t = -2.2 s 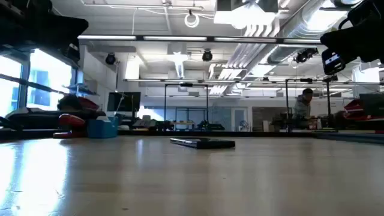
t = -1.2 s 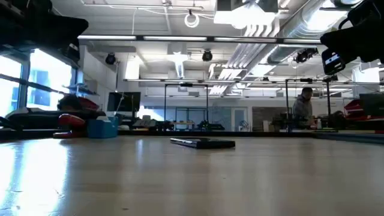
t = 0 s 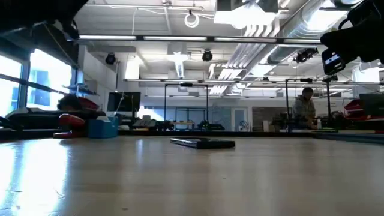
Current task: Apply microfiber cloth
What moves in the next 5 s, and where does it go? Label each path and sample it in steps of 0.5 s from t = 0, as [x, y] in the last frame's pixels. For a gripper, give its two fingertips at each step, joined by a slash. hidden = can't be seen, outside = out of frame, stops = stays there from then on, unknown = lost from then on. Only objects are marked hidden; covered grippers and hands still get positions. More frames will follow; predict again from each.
black smartphone: [203, 143] [203, 143] [203, 143] [199, 143] [180, 144] [161, 144] [145, 144] [145, 144] [141, 147] [122, 147] [122, 147]
left gripper: [89, 0]/[86, 2] [98, 31]/[96, 34] [102, 80]/[99, 85] [140, 67]/[139, 72] [137, 71]/[135, 75] [134, 76]/[132, 79] [133, 85]/[130, 88] [136, 114]/[133, 117] [122, 131]/[119, 137] [85, 115]/[80, 120] [85, 132]/[74, 142]
right gripper: [320, 38]/[322, 41] [320, 38]/[322, 41] [320, 38]/[322, 41] [320, 37]/[321, 40] [316, 32]/[317, 35] [313, 27]/[313, 30] [310, 22]/[310, 25] outside outside [183, 62]/[185, 67] [165, 95]/[171, 109]

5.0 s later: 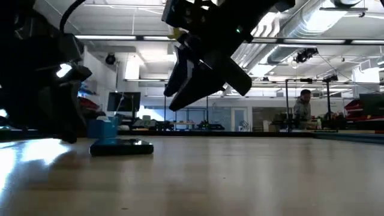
black smartphone: [122, 147] [144, 146] [165, 144] [166, 145] [160, 147] [156, 149] [150, 149] [136, 131] [144, 85] [148, 56] [151, 26]
left gripper: [85, 132]/[74, 142] [117, 129]/[100, 148] [137, 127]/[121, 147] [144, 128]/[130, 146] [149, 128]/[134, 145] [153, 130]/[136, 145] [155, 132]/[135, 149] [150, 122]/[134, 139] [140, 78]/[138, 86] [144, 49]/[142, 56] [148, 19]/[146, 25]
right gripper: [165, 95]/[171, 109] [171, 111]/[183, 131] [187, 111]/[200, 130] [187, 103]/[199, 122] [173, 99]/[184, 123] [165, 102]/[177, 129] [176, 127]/[191, 152] [162, 113]/[172, 141] [161, 83]/[163, 110] outside outside

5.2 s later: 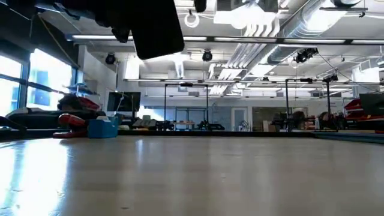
black smartphone: [152, 14] [153, 13] [154, 12] [146, 6] [143, 4] [146, 5] [145, 4] [146, 4] [140, 2] [149, 22] [153, 29]
left gripper: [150, 7]/[148, 13] [148, 4]/[146, 8] [147, 0]/[145, 4] outside outside outside outside outside outside [153, 1]/[150, 2] [156, 7]/[153, 9]

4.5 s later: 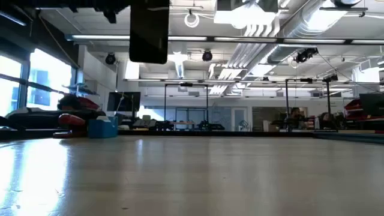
black smartphone: [149, 22] [153, 29] [156, 32] [156, 27] [156, 25] [156, 25] [156, 26] [155, 26] [156, 24] [154, 25] [151, 29]
left gripper: [153, 1]/[150, 2] [156, 7]/[153, 9] [158, 9]/[155, 11] [158, 5]/[155, 7] [157, 3]/[154, 6] [158, 4]/[155, 6] [157, 4]/[154, 7] [157, 4]/[154, 6] [157, 2]/[154, 5] [157, 3]/[153, 6] [155, 7]/[152, 10]

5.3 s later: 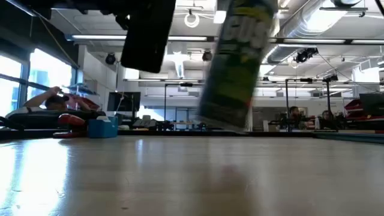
black smartphone: [149, 32] [142, 37] [135, 42] [142, 44] [148, 45] [159, 44] [186, 42] [212, 39] [225, 37] stops
blue and green aerosol can: [239, 54] [260, 53] [281, 53] [276, 66] [268, 74] [265, 76] stops
left gripper: [155, 10]/[151, 12] [153, 16]/[149, 18] [151, 22]/[147, 25] [157, 23]/[153, 26] [161, 23]/[156, 26] [171, 22]/[167, 25] [196, 19]/[192, 22] [221, 17]/[217, 20] [233, 15]/[229, 18] stops

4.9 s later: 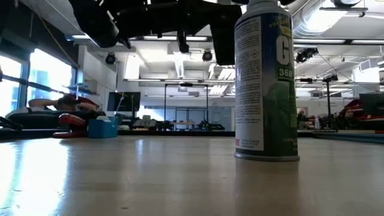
black smartphone: [227, 35] [227, 34] [227, 34] [223, 47] [219, 60] [214, 59] [209, 49] [191, 57] [169, 70] [161, 69] [165, 65]
blue and green aerosol can: [265, 76] [267, 75] [262, 74] [262, 74] [262, 74] [262, 74] [262, 73] [262, 74] [263, 75] [265, 73] [274, 67]
left gripper: [234, 14]/[230, 17] [235, 13]/[230, 16] [234, 13]/[230, 16] [232, 23]/[227, 26] [229, 33]/[224, 37] [226, 30]/[221, 34] [224, 19]/[219, 23] [207, 35]/[203, 42] [188, 59]/[183, 68] [175, 62]/[174, 69] [176, 56]/[175, 64]
right gripper: [241, 2]/[284, 3] [245, 0]/[287, 1] [240, 2]/[282, 3] [240, 2]/[282, 3] [240, 2]/[282, 4] outside outside outside [249, 0]/[284, 3] [255, 3]/[289, 12] outside

